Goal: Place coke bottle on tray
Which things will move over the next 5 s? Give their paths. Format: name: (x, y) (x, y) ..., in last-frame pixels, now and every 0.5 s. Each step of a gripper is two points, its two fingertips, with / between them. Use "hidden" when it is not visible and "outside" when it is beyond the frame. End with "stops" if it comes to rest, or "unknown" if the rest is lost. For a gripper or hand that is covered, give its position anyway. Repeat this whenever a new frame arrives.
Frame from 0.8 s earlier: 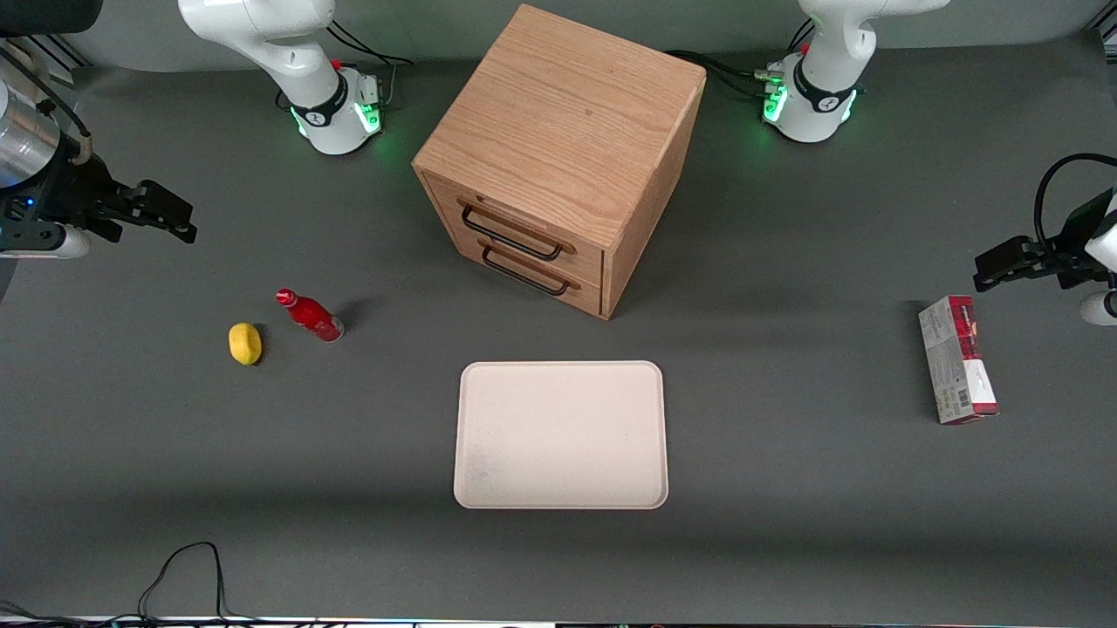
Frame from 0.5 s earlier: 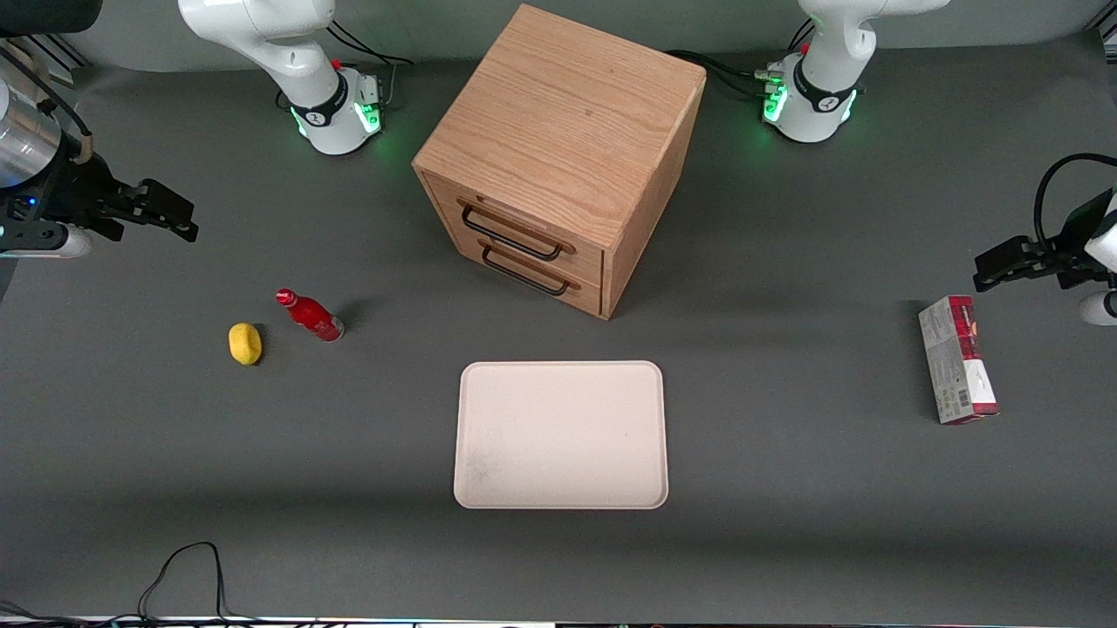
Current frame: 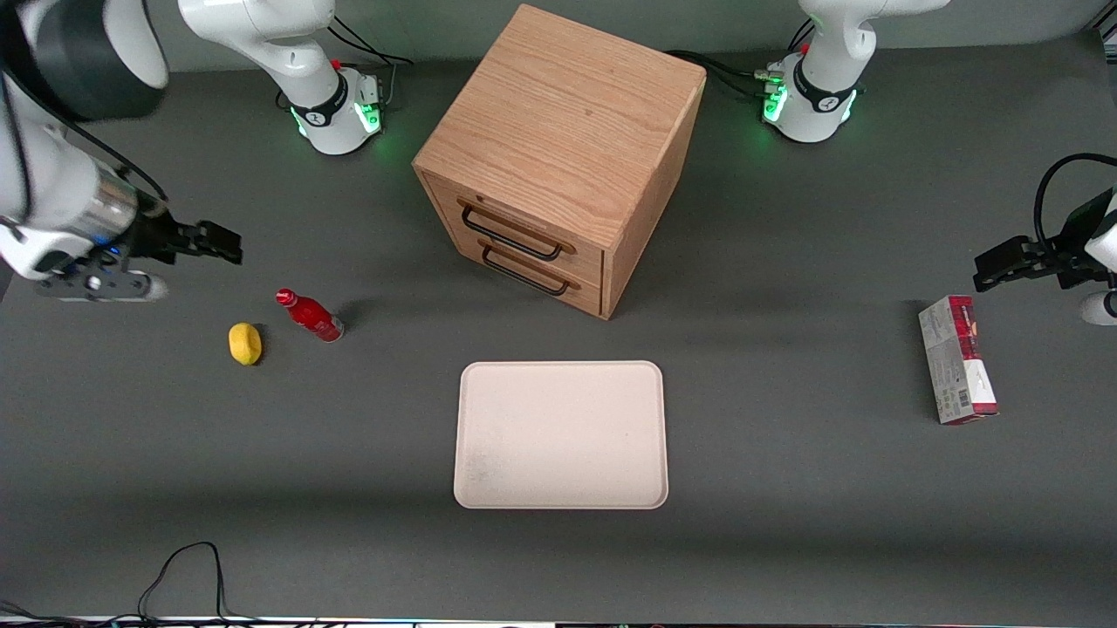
red coke bottle: (312, 316) (312, 316) (312, 316) (312, 316) (287, 313) (261, 310) (260, 316) (310, 345) (385, 394) (461, 443) (471, 450)
left gripper: (239, 262)/(241, 251) (265, 274)/(267, 263) (290, 286)/(293, 274) (316, 298)/(319, 286) (280, 298)/(283, 285) (244, 297)/(247, 285) (238, 305)/(241, 293) (293, 337)/(297, 326) (378, 387)/(381, 375) (463, 436)/(466, 424) (445, 428)/(449, 416)

